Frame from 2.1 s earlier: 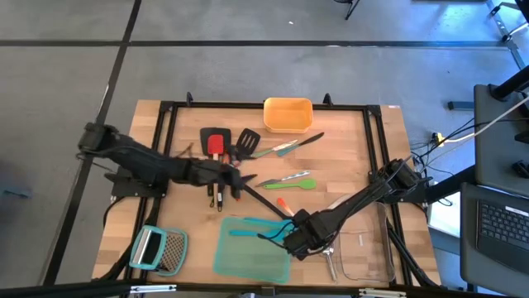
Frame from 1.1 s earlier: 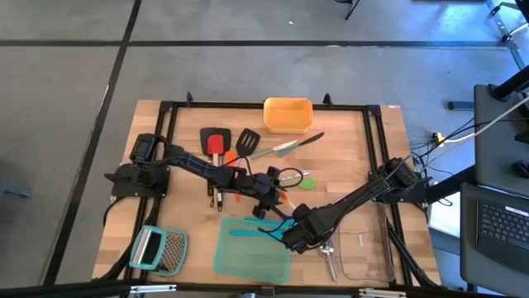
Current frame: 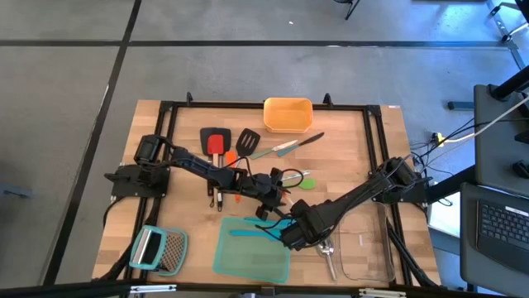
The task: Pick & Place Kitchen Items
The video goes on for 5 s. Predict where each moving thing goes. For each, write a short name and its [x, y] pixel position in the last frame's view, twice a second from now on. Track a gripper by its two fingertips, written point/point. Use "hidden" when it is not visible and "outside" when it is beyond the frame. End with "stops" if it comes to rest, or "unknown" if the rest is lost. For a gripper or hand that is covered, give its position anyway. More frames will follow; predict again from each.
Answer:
robot's left gripper: [291, 193]/[287, 203] [286, 197]/[286, 197] [286, 200]/[286, 200] [282, 200]/[281, 200] [280, 197]/[280, 198] [277, 191]/[277, 191] [275, 190]/[274, 190] [274, 186]/[274, 187] [276, 183]/[276, 184] [283, 184]/[282, 184] [269, 169]/[269, 170]
robot's right gripper: [310, 227]/[314, 224] [311, 225]/[314, 222] [311, 225]/[314, 222] [309, 222]/[312, 219] [307, 219]/[311, 216] [302, 207]/[306, 203] [302, 203]/[305, 199] [290, 184]/[294, 179] [299, 175]/[303, 170] [299, 176]/[304, 172] [310, 173]/[314, 168]

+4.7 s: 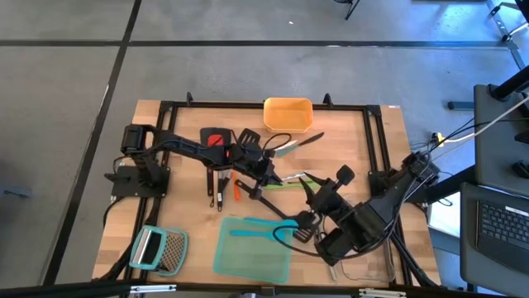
orange-handled knife: hidden hidden [247, 164] [247, 166] [246, 168] [243, 171] [241, 173] [245, 172] [250, 172] [255, 171] [262, 173]
robot's left gripper: [282, 182]/[282, 183] [258, 161]/[258, 161] [250, 167]/[250, 168] [250, 167]/[250, 168] [249, 172]/[249, 172] [246, 175]/[245, 176] [244, 175]/[244, 175] [247, 169]/[247, 170] [256, 167]/[256, 168] [256, 175]/[256, 176] [264, 176]/[264, 177]
robot's right gripper: [301, 176]/[305, 171] [314, 170]/[319, 165] [313, 157]/[315, 155] [295, 170]/[296, 168] [260, 205]/[260, 203] [251, 189]/[251, 187] [259, 172]/[260, 171] [258, 177]/[258, 176] [264, 175]/[264, 173] [264, 180]/[264, 168] [262, 182]/[262, 168]

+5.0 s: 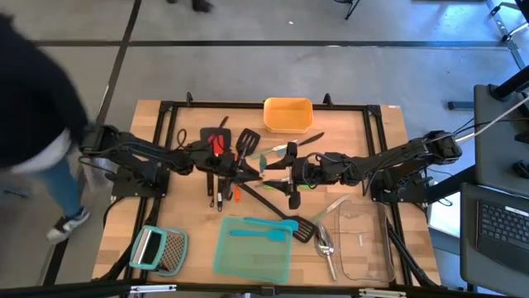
orange-handled knife: [262, 173] [265, 173] [267, 173] [267, 170] [273, 166] [295, 175] [317, 184] [338, 198] [352, 218] [358, 229] [363, 239]
robot's left gripper: [264, 176]/[264, 177] [268, 176]/[268, 176] [268, 177]/[268, 178] [268, 174]/[267, 178] [262, 161]/[261, 171] [251, 152]/[253, 162] [251, 153]/[252, 163] [251, 149]/[252, 158] [251, 140]/[252, 149] stops
robot's right gripper: [262, 182]/[262, 168] [263, 183]/[262, 170] [262, 178]/[262, 174] [261, 174]/[261, 173] [267, 164]/[267, 163] [284, 168]/[284, 167] [317, 179]/[317, 179] [340, 203]/[340, 203] [352, 224]/[353, 224] [360, 240]/[360, 240] [362, 244]/[363, 244]

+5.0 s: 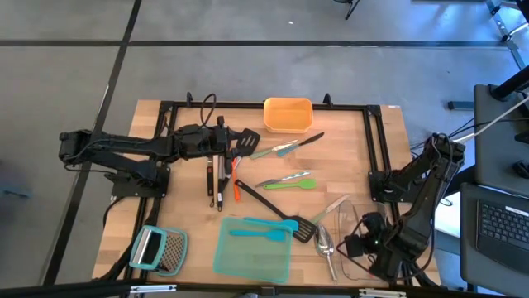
orange-handled knife: [363, 239] [360, 239] [350, 241] stops
robot's left gripper: [251, 136]/[253, 145] [251, 136]/[253, 145] [251, 136]/[253, 145] [251, 136]/[253, 145] [251, 136]/[253, 145] [251, 136]/[253, 145] [251, 136]/[253, 145] [251, 136]/[253, 145] [252, 139]/[253, 148] [253, 160]/[252, 170] [248, 173]/[243, 185]
robot's right gripper: [362, 244]/[363, 244] [359, 244]/[359, 244] [350, 244]/[351, 244] [349, 244]/[349, 244] [347, 246]/[349, 246] [347, 247]/[349, 246] [344, 249]/[352, 248] [355, 232]/[363, 230] [329, 204]/[336, 198] [305, 179]/[311, 172] [291, 179]/[295, 170]

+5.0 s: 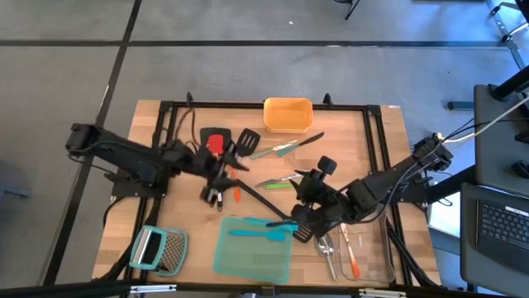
robot's left gripper: [248, 173]/[243, 185] [259, 183]/[256, 196] [259, 156]/[262, 166] [261, 155]/[264, 165] [262, 143]/[265, 152] [258, 141]/[261, 148] [259, 136]/[262, 143] [261, 138]/[263, 146] [266, 142]/[268, 150] stops
robot's right gripper: [291, 179]/[295, 170] [287, 179]/[292, 171] [286, 190]/[289, 181] [285, 185]/[288, 176] [286, 188]/[289, 180] [298, 169]/[302, 162] [290, 167]/[292, 159] [273, 154]/[274, 147] [281, 144]/[283, 138] [278, 151]/[279, 145] [279, 147]/[280, 141]

